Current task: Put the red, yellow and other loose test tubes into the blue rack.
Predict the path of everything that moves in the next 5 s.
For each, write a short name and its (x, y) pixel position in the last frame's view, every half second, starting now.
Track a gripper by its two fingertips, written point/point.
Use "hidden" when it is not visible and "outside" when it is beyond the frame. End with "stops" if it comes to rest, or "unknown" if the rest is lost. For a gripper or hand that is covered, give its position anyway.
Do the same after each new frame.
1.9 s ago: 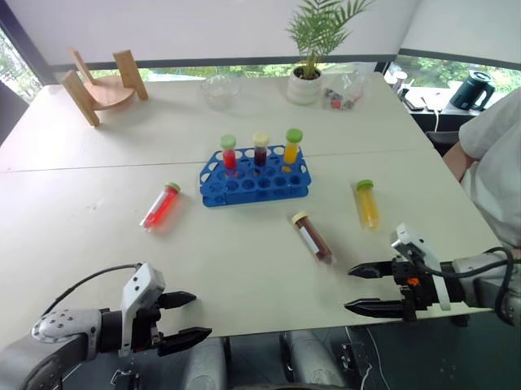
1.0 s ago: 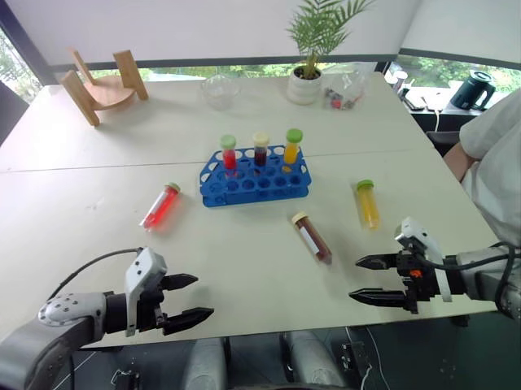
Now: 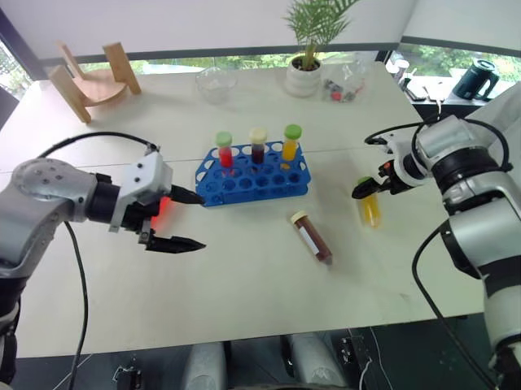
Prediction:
yellow test tube with green cap: (370, 202) (356, 158) (319, 140) (299, 144) (292, 155) (292, 158) (290, 164) (290, 168) (292, 171) (291, 171) (297, 171)
left gripper: (205, 202)/(207, 246) (194, 202)/(197, 242) (178, 196)/(184, 231) (170, 195)/(179, 228) (168, 200)/(178, 232) (168, 199)/(178, 231) (168, 199)/(178, 231) (169, 199)/(179, 232) (171, 200)/(181, 232) (188, 212)/(193, 247) (200, 224)/(205, 266)
right gripper: (361, 187)/(352, 197) (349, 144)/(341, 151) (325, 121)/(307, 127) (312, 127)/(290, 130) (303, 139)/(282, 142) (302, 142)/(282, 145) (300, 149)/(279, 152) (304, 148)/(280, 158) (319, 134)/(286, 158) (349, 192)/(337, 221) (323, 220)/(310, 241)

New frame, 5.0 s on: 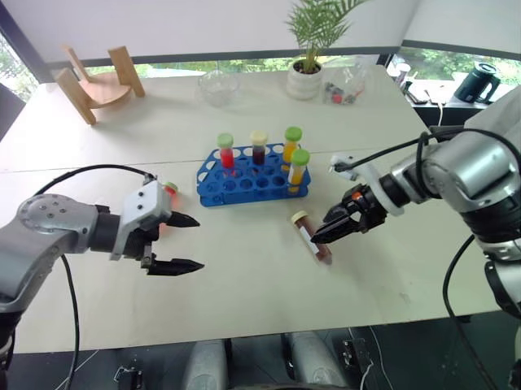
brown test tube with cream cap: (313, 237) (316, 238) (320, 239) (326, 245) (327, 247) (316, 227) (295, 178) (274, 129) (260, 153) (255, 161) (257, 163)
red test tube with green cap: (158, 207) hidden hidden (169, 206) (169, 206) (165, 207) (160, 208) (154, 209) stops
left gripper: (200, 224)/(205, 266) (209, 221)/(216, 261) (217, 219)/(227, 257) (211, 214)/(219, 251) (215, 218)/(224, 254) (213, 217)/(223, 252) (194, 204)/(205, 236) (175, 191)/(186, 220) stops
right gripper: (323, 220)/(310, 241) (320, 225)/(309, 242) (317, 229)/(309, 243) (320, 240)/(316, 254) (325, 237)/(324, 259) (319, 216)/(314, 236) (302, 168)/(289, 180) (285, 120)/(264, 123) (269, 144)/(249, 146) (264, 155)/(244, 159) (267, 156)/(247, 158)

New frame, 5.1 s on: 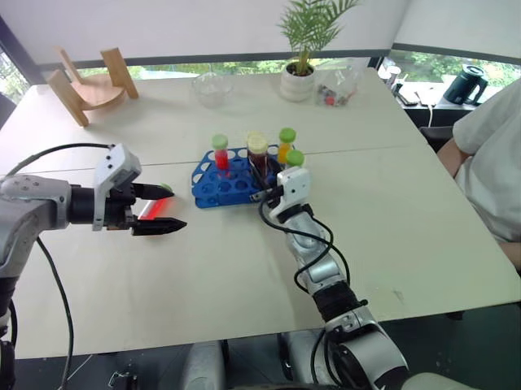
yellow test tube with green cap: (291, 172) (291, 172) (291, 172) (291, 172) (294, 172) (299, 172) (300, 172) (300, 172) (303, 173) stops
brown test tube with cream cap: (258, 163) (255, 169) (257, 175) (259, 175) (261, 175) (265, 174) (267, 175) (266, 174) (270, 175) stops
red test tube with green cap: (152, 209) (152, 209) (152, 209) (154, 208) (156, 206) (162, 204) (161, 188) (172, 134) (211, 134) (228, 163) (234, 162)
left gripper: (174, 194)/(187, 223) (175, 193)/(187, 223) (173, 192)/(187, 221) (122, 158)/(145, 182) (133, 172)/(151, 189) (173, 191)/(180, 203) (170, 178)/(174, 186) (177, 121)/(185, 125) (208, 117)/(224, 124) (225, 149)/(238, 157) (229, 148)/(245, 155)
right gripper: (268, 156)/(247, 158) (262, 163)/(244, 167) (265, 151)/(232, 167) (260, 125)/(233, 160) (251, 174)/(246, 216) (257, 214)/(261, 262) (263, 203)/(261, 245) (280, 177)/(269, 209) (285, 170)/(277, 200) (285, 175)/(276, 204) (286, 175)/(276, 203)

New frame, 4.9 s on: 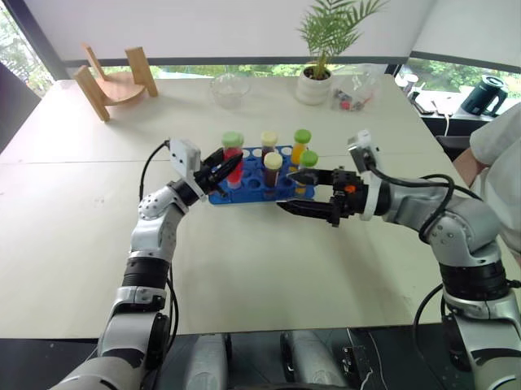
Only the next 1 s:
red test tube with green cap: (234, 161) (238, 168) (233, 175)
left gripper: (228, 146)/(244, 153) (234, 156)/(249, 163) (209, 160)/(231, 180)
right gripper: (286, 175)/(276, 203) (287, 175)/(276, 202) (286, 190)/(276, 219)

